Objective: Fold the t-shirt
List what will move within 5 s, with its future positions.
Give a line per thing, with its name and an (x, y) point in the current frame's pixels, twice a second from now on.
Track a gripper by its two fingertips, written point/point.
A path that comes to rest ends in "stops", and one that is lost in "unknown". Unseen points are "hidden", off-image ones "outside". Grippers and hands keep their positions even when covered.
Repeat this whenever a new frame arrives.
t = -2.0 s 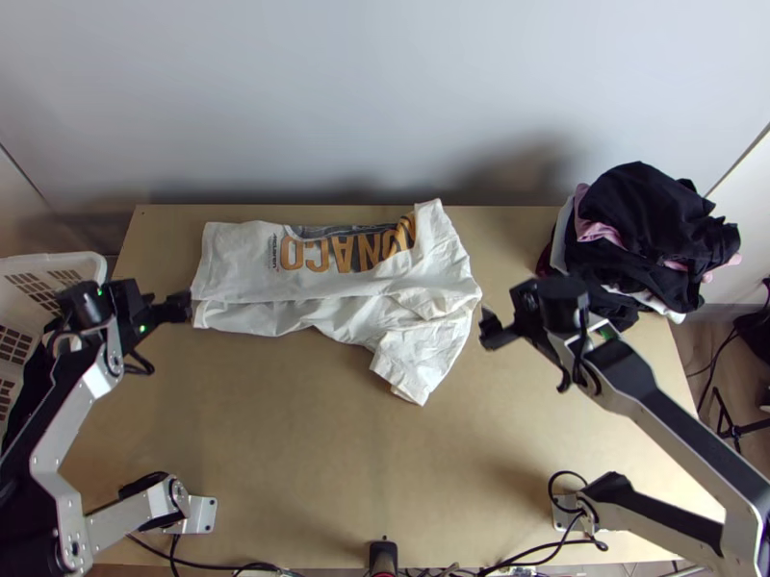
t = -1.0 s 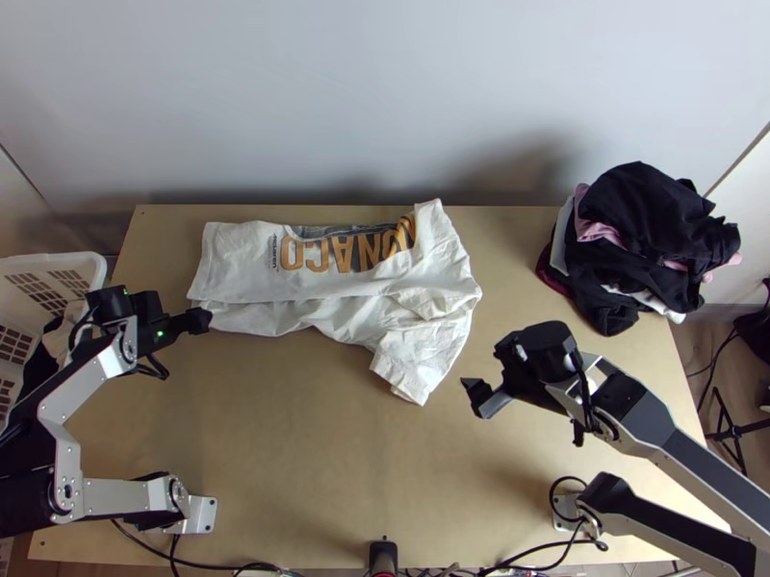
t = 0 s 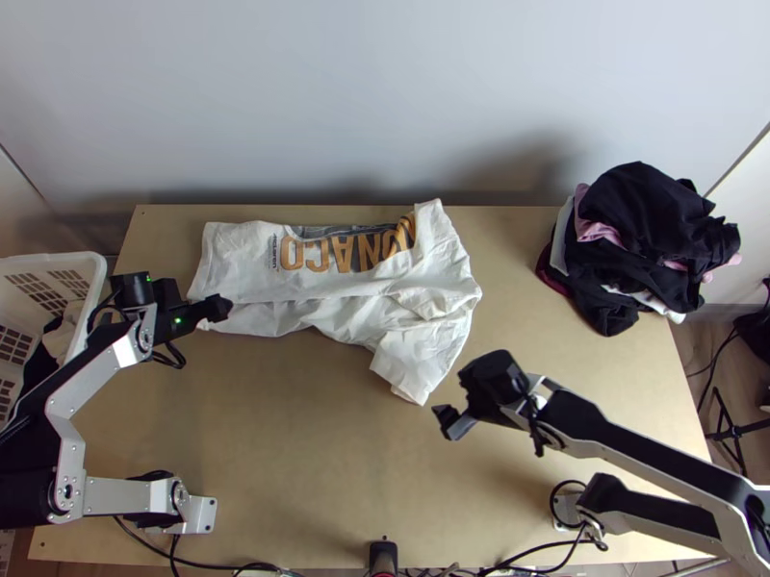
white printed t-shirt: (351, 288) (351, 288) (351, 288) (351, 288) (351, 288) (348, 286) (340, 272) (335, 257) (333, 257) (336, 252) (337, 252)
robot's left gripper: (202, 315)/(233, 305) (202, 320)/(227, 311) (216, 314)/(216, 314) (207, 310)/(207, 310) (204, 310)/(204, 310) (197, 310)/(197, 310) (186, 293)/(186, 293) (174, 276)/(174, 276) (181, 258)/(181, 258) (194, 230)/(194, 230) (205, 233)/(205, 233)
robot's right gripper: (430, 410)/(461, 383) (406, 407)/(435, 377) (402, 404)/(431, 375) (400, 408)/(429, 378) (403, 410)/(427, 383) (415, 372)/(415, 372) (427, 292)/(428, 291) (440, 215)/(441, 215) (430, 200)/(431, 199) (449, 192)/(450, 192) (454, 216)/(454, 216)

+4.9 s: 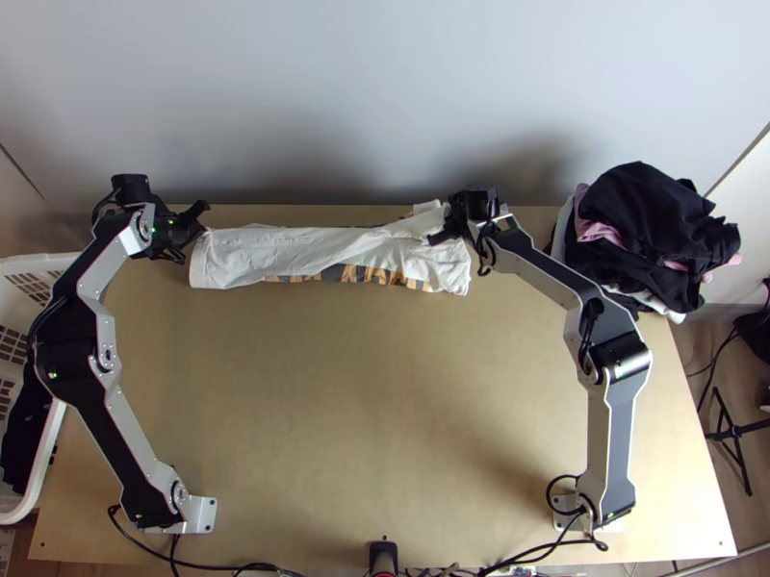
white printed t-shirt: (337, 252) (337, 252) (337, 252) (342, 253) (342, 255) (314, 266) (317, 267) (321, 268) (331, 266) (345, 264) (360, 261)
robot's left gripper: (204, 231)/(204, 231) (195, 246)/(218, 227) (191, 257)/(215, 236) (207, 269)/(228, 248) (234, 269)/(235, 268) (171, 298)/(171, 297) (157, 288)/(158, 287) (252, 260)/(253, 260) (323, 251)/(325, 251) (376, 253)/(378, 253) (401, 206)/(428, 191)
robot's right gripper: (454, 211)/(455, 210) (438, 231)/(469, 217) (423, 249)/(463, 227) (434, 270)/(479, 243) (447, 267)/(495, 241) (448, 270)/(496, 244) (449, 274)/(498, 248) (456, 276)/(505, 251) (464, 283)/(513, 259) (475, 297)/(523, 275) (479, 303)/(526, 283)

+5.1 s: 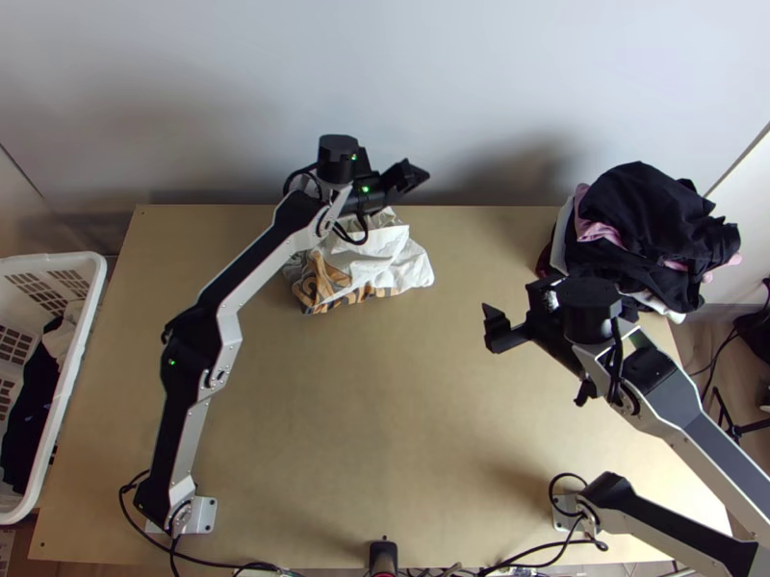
robot's left gripper: (403, 191)/(430, 174) (332, 187)/(359, 173) (294, 237)/(294, 237) (329, 262)/(329, 262) (360, 262)/(360, 262) (372, 238)/(372, 238) (406, 242)/(406, 242) (411, 256)/(411, 256) (397, 246)/(415, 253) (383, 195)/(420, 205) (303, 200)/(344, 207)
robot's right gripper: (480, 305)/(528, 285) (481, 310)/(528, 290) (472, 311)/(517, 289) (475, 312)/(521, 291) (489, 317)/(536, 296) (491, 322)/(538, 301) (491, 324)/(537, 304) (491, 331)/(537, 312) (491, 325)/(537, 305) (492, 323)/(538, 303) (464, 337)/(505, 325)

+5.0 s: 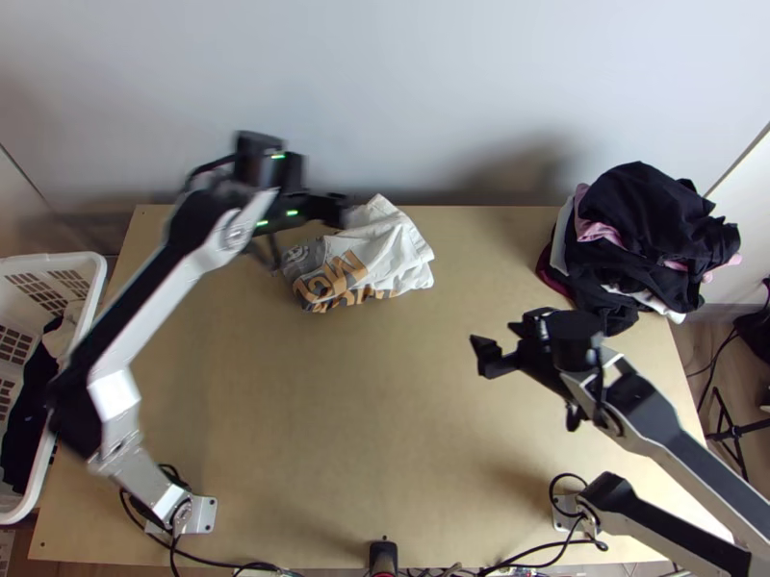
white printed t-shirt: (360, 258) (360, 258) (360, 258) (359, 258) (355, 258) (352, 257) (379, 233) (426, 192) (494, 147) (617, 130) (689, 149)
robot's left gripper: (310, 200)/(351, 206) (235, 221)/(279, 223) (178, 248)/(224, 245) (154, 275)/(199, 268) (142, 284)/(188, 276) (141, 285)/(187, 278) (143, 291)/(188, 284) (145, 296)/(190, 289) (159, 298)/(202, 292) (169, 295)/(210, 290) (172, 303)/(213, 299)
robot's right gripper: (467, 337)/(508, 324) (428, 325)/(462, 326) (405, 295)/(435, 308) (401, 277)/(428, 294) (392, 261)/(418, 278) (376, 254)/(401, 269) (386, 263)/(390, 264) (404, 208)/(409, 209) (517, 132)/(522, 133) (648, 122)/(653, 124) (741, 148)/(746, 152)

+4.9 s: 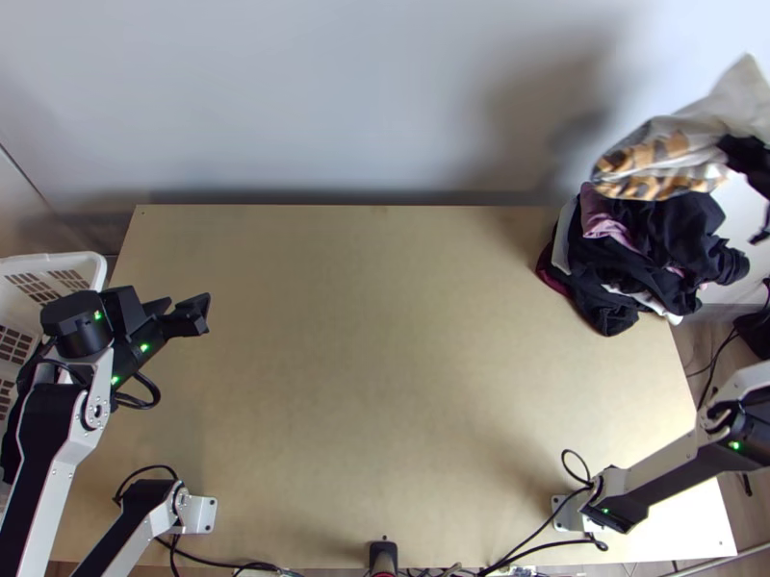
white printed t-shirt: (693, 142) (673, 180) (658, 211) (661, 214) stops
robot's left gripper: (171, 301)/(212, 297) (172, 307)/(213, 304) (171, 314)/(212, 311) (169, 320)/(210, 317) (168, 323)/(210, 321) (159, 324)/(202, 323) (154, 320)/(198, 321) (151, 321)/(196, 325) (151, 326)/(196, 331) (163, 345)/(206, 347) (169, 356)/(210, 357)
robot's right gripper: (731, 139)/(736, 142) (726, 198)/(731, 202) (673, 248)/(677, 250) (675, 245)/(699, 262) (668, 240)/(708, 258) (602, 290)/(650, 291) (579, 325)/(633, 319) (563, 331)/(615, 322) (556, 342)/(605, 331) (555, 351)/(599, 346) (558, 354)/(602, 353)

